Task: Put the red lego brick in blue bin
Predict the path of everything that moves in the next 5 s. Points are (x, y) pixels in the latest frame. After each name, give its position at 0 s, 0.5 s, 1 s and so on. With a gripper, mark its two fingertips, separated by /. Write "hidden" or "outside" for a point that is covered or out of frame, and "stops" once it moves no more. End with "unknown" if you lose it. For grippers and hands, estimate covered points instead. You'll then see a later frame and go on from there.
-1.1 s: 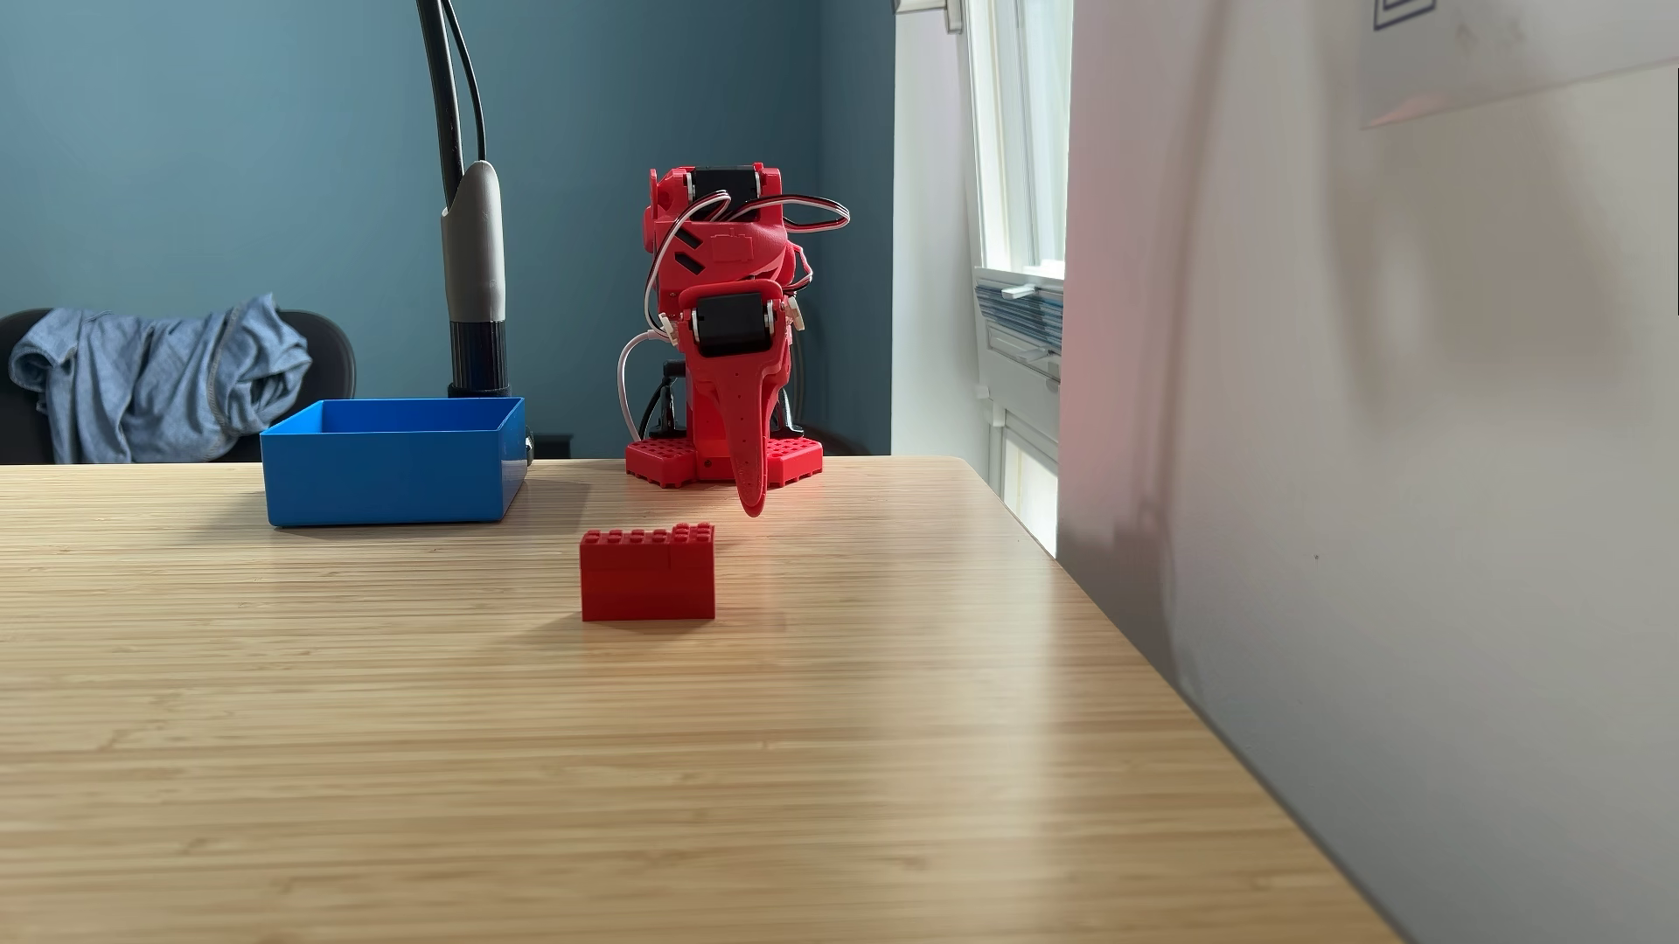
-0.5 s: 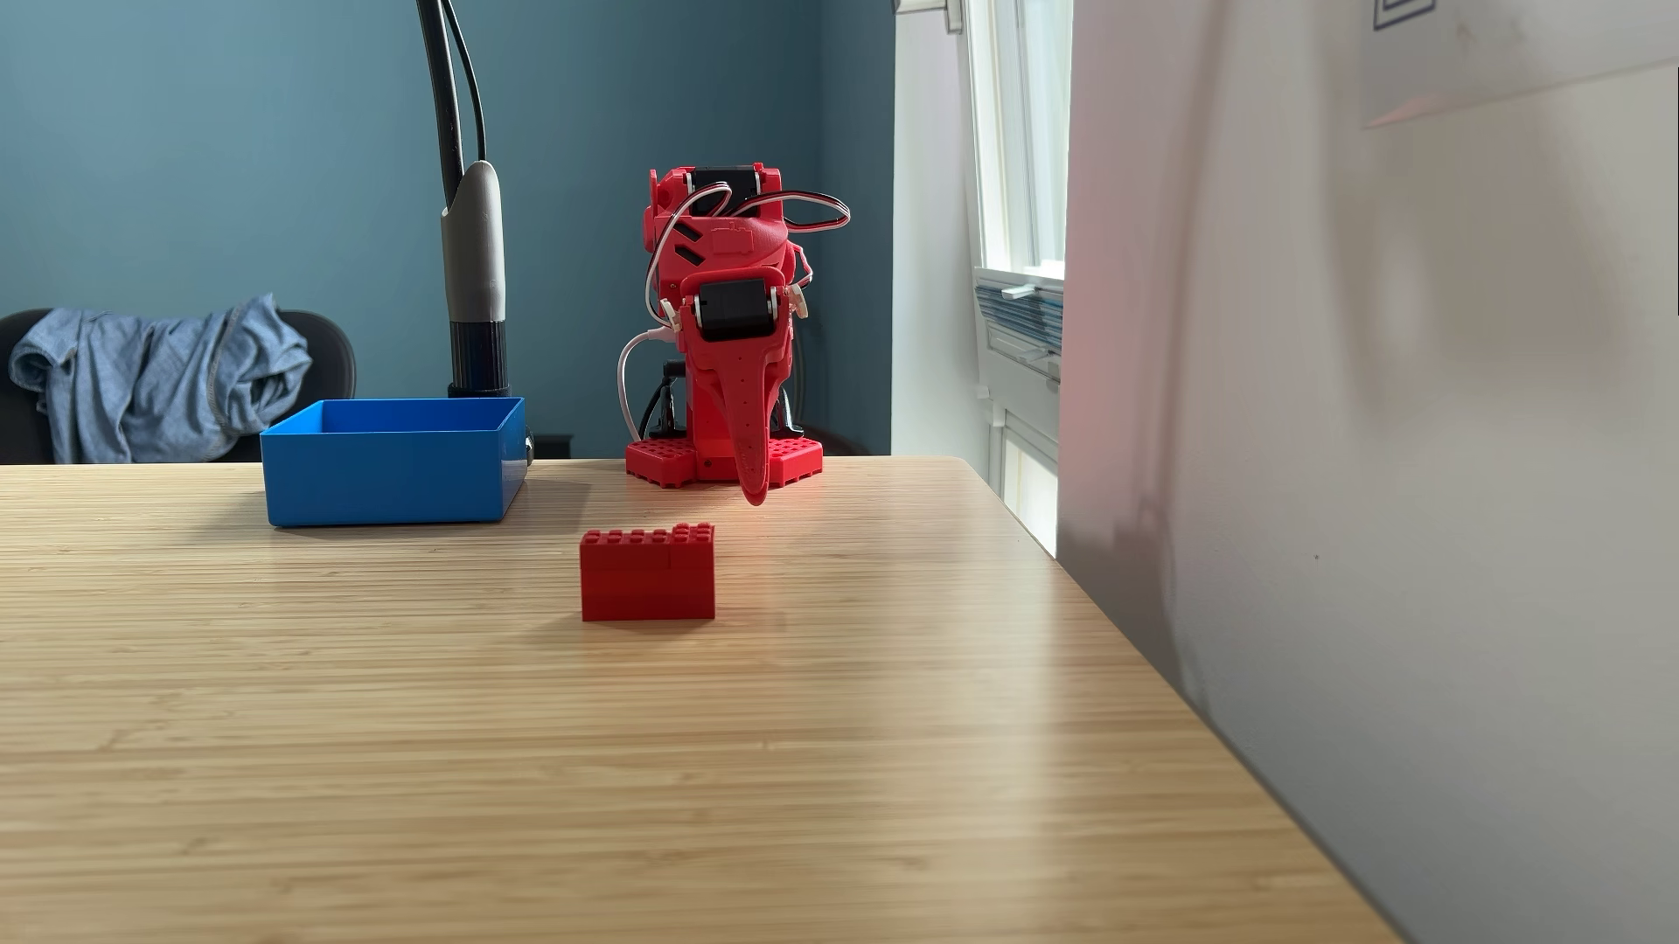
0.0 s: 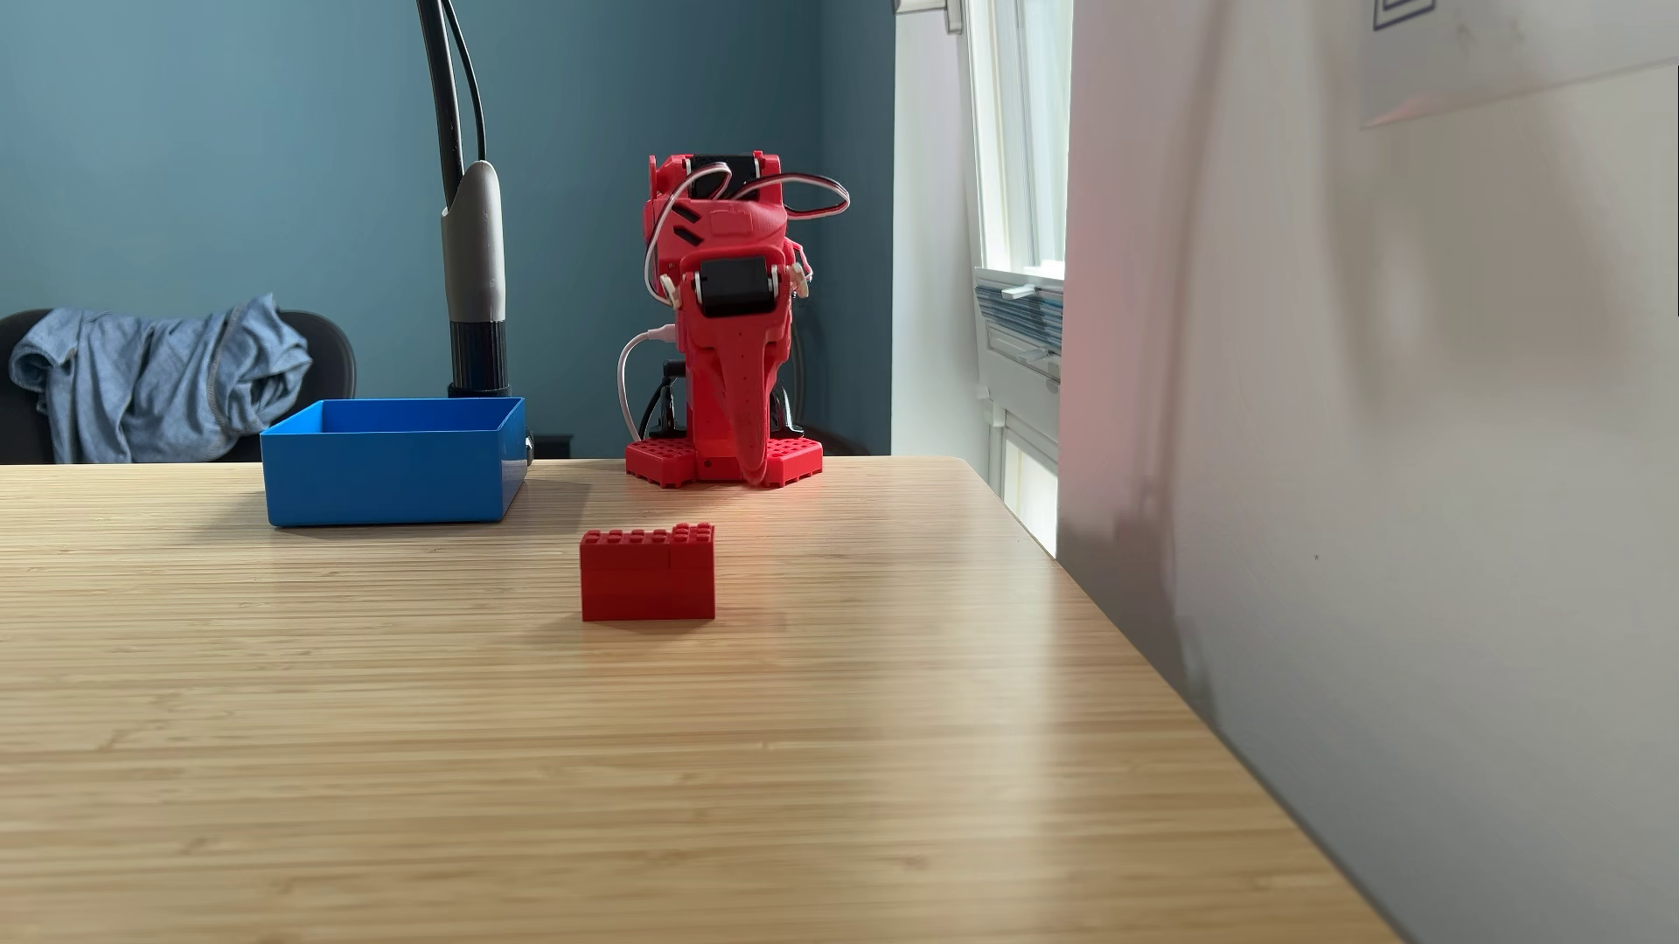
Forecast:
red lego brick: (648, 572) (648, 572) (648, 572) (648, 572) (648, 572) (648, 567) (614, 524) (512, 420) (422, 330) (411, 339) (404, 427)
gripper: (761, 492)/(761, 492) (710, 410)/(700, 396) (668, 437)/(641, 422) (664, 500)/(639, 509) (659, 574)/(641, 594) (669, 595)/(662, 603) (660, 569)/(650, 577) (540, 451)/(523, 457) (446, 364)/(427, 367) (438, 366)/(422, 370) (419, 450)/(402, 453)

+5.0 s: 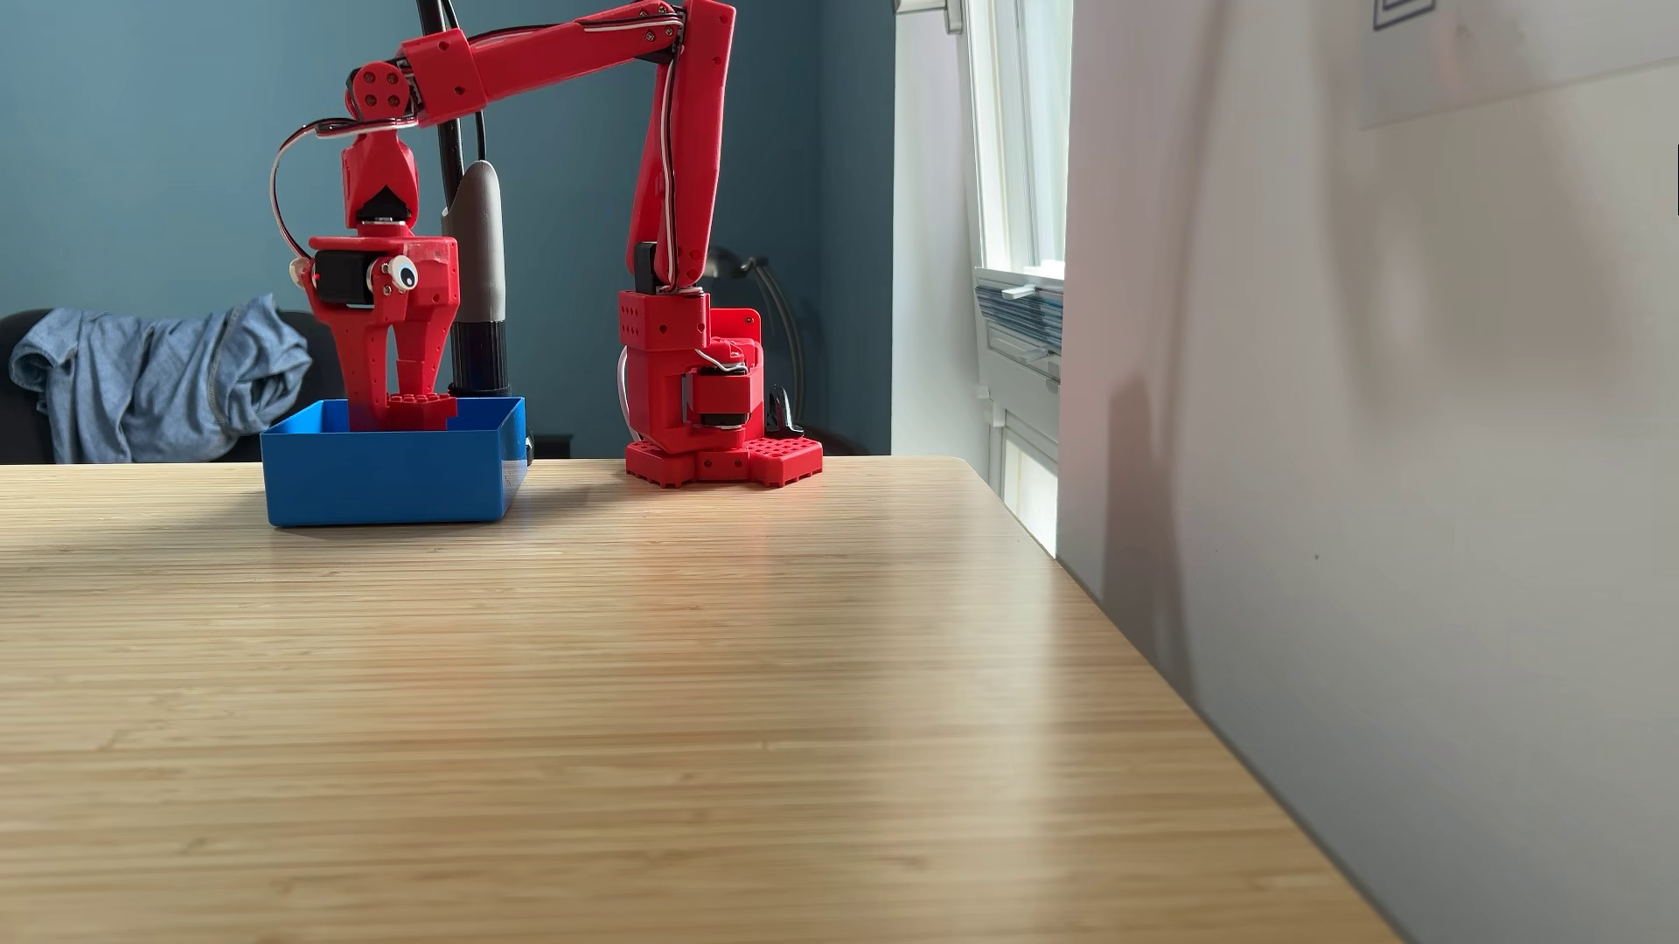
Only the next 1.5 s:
gripper: (419, 450)/(402, 453) (425, 495)/(409, 498) (461, 443)/(433, 453) (441, 330)/(434, 331)

